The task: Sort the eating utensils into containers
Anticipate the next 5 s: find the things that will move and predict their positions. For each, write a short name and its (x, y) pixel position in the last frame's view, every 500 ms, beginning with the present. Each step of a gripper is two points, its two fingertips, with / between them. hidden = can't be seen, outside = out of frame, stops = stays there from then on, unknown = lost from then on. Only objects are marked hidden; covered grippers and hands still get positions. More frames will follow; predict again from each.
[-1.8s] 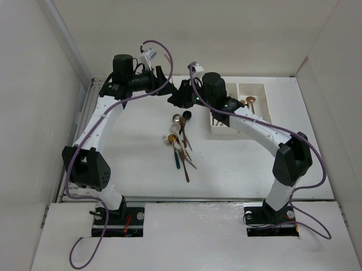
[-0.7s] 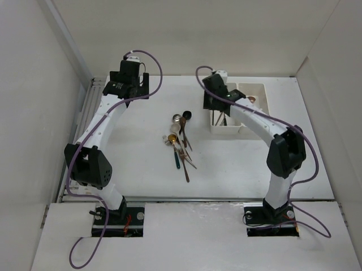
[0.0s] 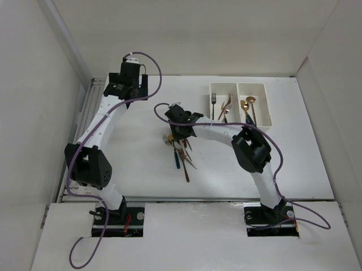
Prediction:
beige spoon: (179, 139) (181, 138) (216, 110) (249, 111) (247, 113) stops
brown wooden spoon: (184, 132) (184, 134) (184, 137) (184, 138) (184, 138) (185, 137) (185, 137) (188, 140) (189, 137) (247, 104) (256, 108)
right gripper: (176, 138)/(186, 136) (179, 136)/(183, 136) (215, 107)/(218, 107) (244, 101)/(257, 103) (205, 120)/(219, 119) (178, 136)/(188, 133) (181, 138)/(189, 136) (185, 140)/(190, 139) (187, 137)/(192, 135) (245, 100)/(249, 100) (244, 96)/(257, 97)

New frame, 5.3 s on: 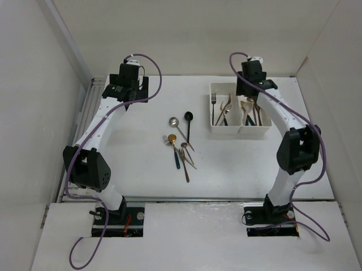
black spoon: (188, 128) (186, 128) (202, 114) (225, 88) (253, 101) (261, 112) stops
silver round spoon: (182, 134) (182, 134) (181, 135) (180, 136) (180, 136) (180, 136) (180, 137) (182, 136) (183, 136) (229, 90) (247, 108)
left gripper: (146, 77)/(112, 75) (146, 77)/(112, 75) (146, 77)/(112, 75) (146, 77)/(112, 75) (146, 77)/(112, 75) (145, 78)/(111, 76) (145, 78)/(111, 76) (145, 78)/(111, 76) (145, 78)/(111, 76) (145, 78)/(111, 76) (160, 98)/(133, 97)
right gripper: (239, 95)/(259, 98) (189, 121)/(204, 120) (199, 113)/(204, 113) (223, 88)/(228, 88) (249, 97)/(253, 97) (224, 111)/(239, 112) (181, 129)/(195, 127) (178, 136)/(185, 134) (181, 138)/(185, 137) (228, 86)/(232, 87) (241, 98)/(251, 99)

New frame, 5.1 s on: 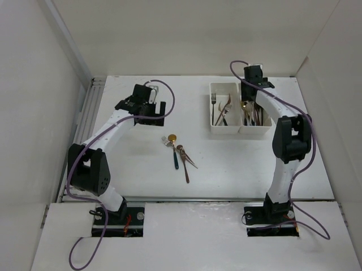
brown wooden fork: (184, 165) (184, 165) (183, 166) (182, 166) (200, 134) (224, 106) (223, 112) stops
gold spoon with green handle: (174, 152) (174, 152) (173, 152) (173, 152) (173, 152) (173, 152) (173, 152) (175, 152) (172, 137) (165, 111) (162, 100)
silver fork: (180, 152) (180, 152) (180, 152) (180, 152) (180, 152) (180, 152) (180, 152) (181, 153) (174, 141) (162, 120) (178, 111)
small copper spoon: (186, 155) (186, 155) hidden hidden (186, 155) (186, 155) (186, 155) (188, 156) (191, 157) stops
left gripper: (163, 103)/(139, 102) (162, 102)/(139, 102) (150, 98)/(127, 100) (138, 94)/(115, 98) (150, 99)/(126, 103) (177, 127)/(153, 127) (184, 156)/(164, 153) (178, 158)/(169, 156) (171, 142)/(167, 142) (164, 116)/(161, 117) (159, 104)/(155, 105)
right gripper: (244, 101)/(256, 102) (187, 144)/(201, 141) (182, 159)/(192, 156) (180, 171)/(186, 170) (199, 140)/(204, 140) (221, 106)/(228, 107) (219, 106)/(235, 108) (221, 105)/(239, 108) (222, 103)/(241, 108) (222, 101)/(242, 107) (215, 103)/(234, 107)

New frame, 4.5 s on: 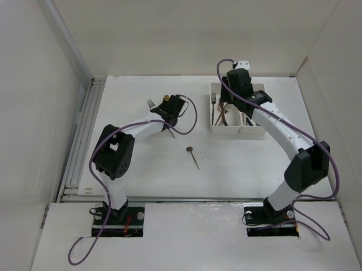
gold spoon with green handle: (165, 110) (162, 99) (164, 72) (180, 90) (178, 92) (177, 94) (177, 96) (188, 97) (249, 91) (257, 105) (255, 111)
silver fork: (162, 119) (178, 111) (185, 141) (185, 141) (185, 141) (185, 141) (185, 141) (185, 141) (185, 141) (185, 141) hidden
left gripper: (164, 115)/(161, 116) (158, 103)/(154, 105) (164, 79)/(161, 81) (181, 92)/(177, 94) (180, 94)/(176, 96) (179, 96)/(175, 98) (178, 100)/(173, 95) (179, 106)/(170, 92) (190, 113)/(179, 109) (197, 140)/(191, 133) (194, 135)/(192, 132)
right gripper: (222, 101)/(242, 107) (214, 103)/(234, 107) (195, 109)/(204, 90) (170, 115)/(182, 96) (178, 116)/(187, 97) (179, 117)/(186, 99) (177, 117)/(181, 104) (188, 113)/(192, 109) (245, 103)/(249, 103) (254, 106)/(260, 106) (248, 106)/(262, 107)

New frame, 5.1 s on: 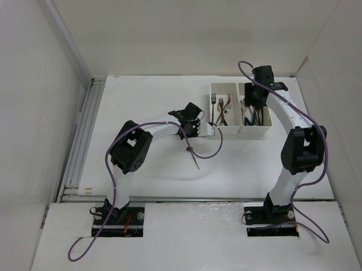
silver fork: hidden hidden (204, 98) (227, 103) (231, 110) stops
small copper spoon: (193, 158) (193, 158) (193, 158) (193, 158) (193, 158) (193, 158) (190, 157) hidden (251, 109) stops
left gripper: (194, 135)/(192, 132) (194, 111)/(191, 111) (206, 97)/(203, 99) (227, 96)/(220, 90) (196, 70)/(177, 60) (138, 55)/(109, 61) (126, 63)/(94, 70) (125, 64)/(92, 71) (125, 64)/(92, 71) stops
right gripper: (247, 106)/(262, 107) (249, 103)/(265, 106) (250, 104)/(267, 108) (246, 109)/(264, 113) (219, 127)/(237, 127) (189, 157)/(203, 152) (187, 158)/(194, 155) (219, 110)/(223, 110) (240, 98)/(250, 99) (303, 70)/(329, 91) (332, 97)/(360, 100)

